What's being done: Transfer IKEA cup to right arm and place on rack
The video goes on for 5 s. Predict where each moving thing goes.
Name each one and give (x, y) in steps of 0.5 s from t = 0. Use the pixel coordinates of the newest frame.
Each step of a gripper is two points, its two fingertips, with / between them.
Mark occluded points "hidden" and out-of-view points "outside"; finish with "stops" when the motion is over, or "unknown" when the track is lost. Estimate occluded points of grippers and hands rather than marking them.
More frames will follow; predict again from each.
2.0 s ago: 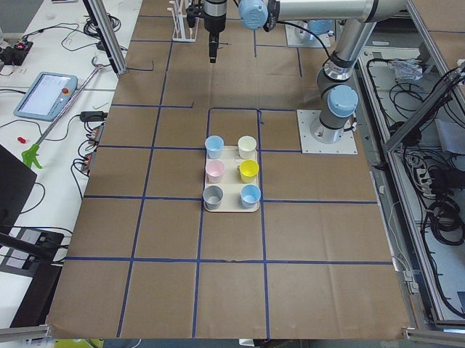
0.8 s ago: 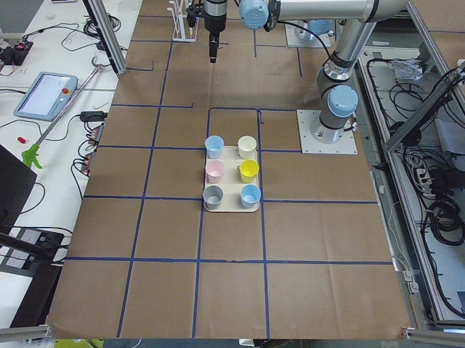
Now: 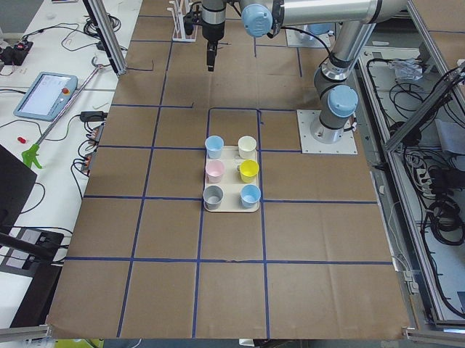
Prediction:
light blue cup: (214, 147) (214, 147) (214, 147) (214, 147) (214, 147) (214, 147) (214, 148) (214, 149) (203, 135) (188, 112) (178, 86)
robot's left gripper: (211, 72)/(213, 57) (216, 97)/(217, 80) (217, 115)/(217, 98) (216, 131)/(217, 115) (218, 144)/(219, 128) (219, 147)/(219, 131) (218, 145)/(218, 135) (217, 142)/(217, 142) (201, 132)/(201, 131) (185, 103)/(185, 103) (180, 79)/(180, 79)

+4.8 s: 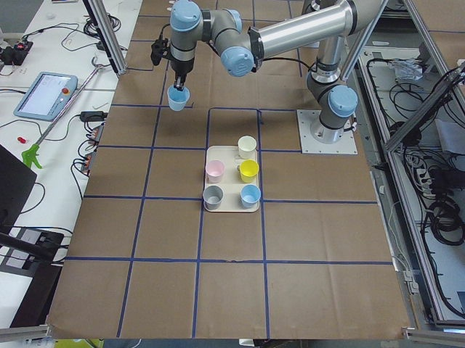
light blue cup: (178, 98) (177, 68) (177, 50) (187, 40) (201, 32) (203, 30) stops
robot's left gripper: (181, 90)/(181, 90) (180, 60)/(181, 59) (183, 44)/(183, 44) (195, 31)/(196, 31) (209, 28)/(210, 28) stops
robot's right gripper: outside outside outside outside outside outside/(207, 0) (201, 3)/(215, 14) (207, 12)/(221, 22) (208, 14)/(222, 24) (207, 16)/(222, 26) (203, 18)/(218, 28)

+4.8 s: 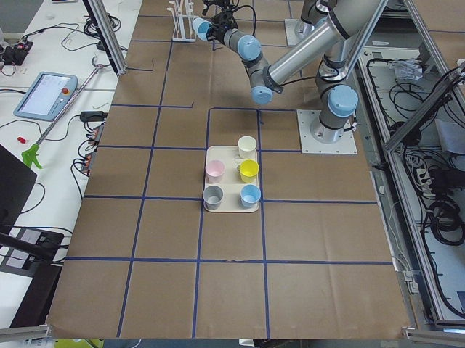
light blue cup: (203, 28) (203, 28) (203, 28) (203, 28) (203, 28) (203, 28) (203, 28) (203, 28) (203, 27) (202, 26) (192, 17)
robot's left gripper: (210, 26)/(211, 26) (210, 26)/(211, 26) (210, 26)/(211, 26) (210, 26)/(211, 26) (210, 26)/(211, 26) (210, 26)/(211, 26) (210, 26)/(211, 26) (210, 26)/(210, 26) (206, 28)/(214, 23) (199, 35)/(215, 23) (189, 49)/(203, 35)
robot's right gripper: (205, 17)/(220, 26) (201, 21)/(216, 30) (197, 22)/(213, 31) (196, 21)/(212, 31) (194, 23)/(210, 32) (193, 24)/(208, 32) (195, 26)/(206, 33) (195, 26)/(207, 32) (195, 26)/(207, 32) (194, 25)/(205, 31) (184, 13)/(195, 20)

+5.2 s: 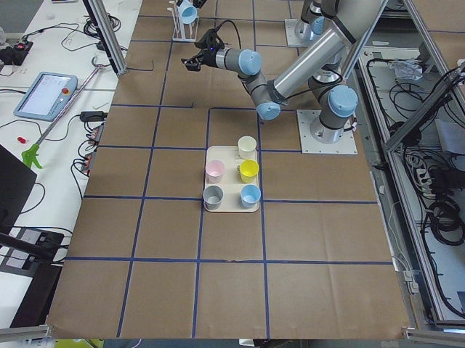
light blue cup: (187, 12) hidden hidden hidden (166, 0) (167, 2) (169, 6) (170, 10) (172, 15) stops
robot's left gripper: (183, 60)/(195, 46) (166, 75)/(172, 58) (177, 69)/(179, 54) (211, 67)/(211, 52) (220, 62)/(220, 46) (223, 79)/(221, 63) (235, 101)/(233, 83) (249, 120)/(248, 102) (252, 130)/(251, 112) (252, 140)/(251, 123) (251, 146)/(250, 129)
robot's right gripper: (179, 7)/(190, 14) outside outside outside outside (162, 0)/outside (163, 4)/outside (164, 6)/outside outside outside outside

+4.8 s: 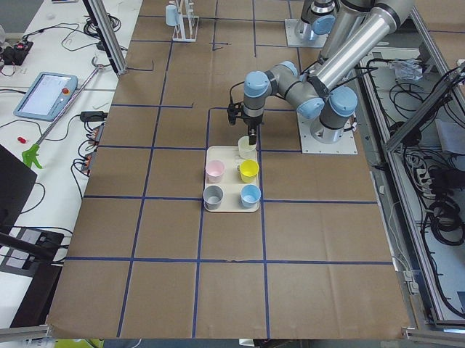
cream cup: (247, 147) (247, 147) (245, 147) (239, 146) (232, 145) (214, 128) (187, 106) (167, 74) (164, 44) (175, 34) (182, 30)
robot's left gripper: (251, 144)/(251, 127) (250, 147)/(249, 131) (248, 149)/(247, 134) (245, 143)/(245, 142) (234, 137)/(234, 137) (215, 118)/(215, 118) (188, 101)/(188, 100) (168, 63)/(168, 62) (167, 35)/(167, 34) (178, 27)/(178, 27) (197, 29)/(197, 28)
robot's right gripper: outside outside/(195, 7) outside/(199, 7) stops

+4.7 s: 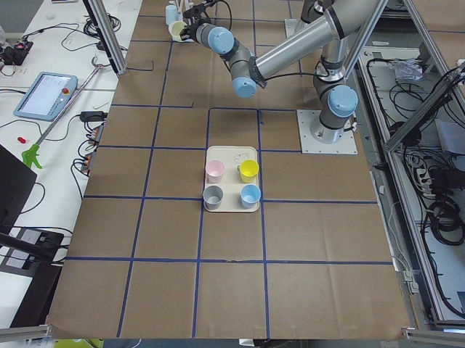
cream cup: (179, 30) (184, 29) (189, 28) (193, 26) stops
robot's left gripper: (186, 28)/(186, 28) (199, 28)/(200, 28) (202, 24)/(202, 24) stops
robot's right gripper: outside/(199, 9) outside/(199, 9) outside/(202, 11) (201, 6)/(212, 19) (204, 8)/(216, 22) (199, 13)/(212, 27) (192, 15)/(206, 29) (188, 19)/(202, 32) (186, 20)/(200, 33) stops

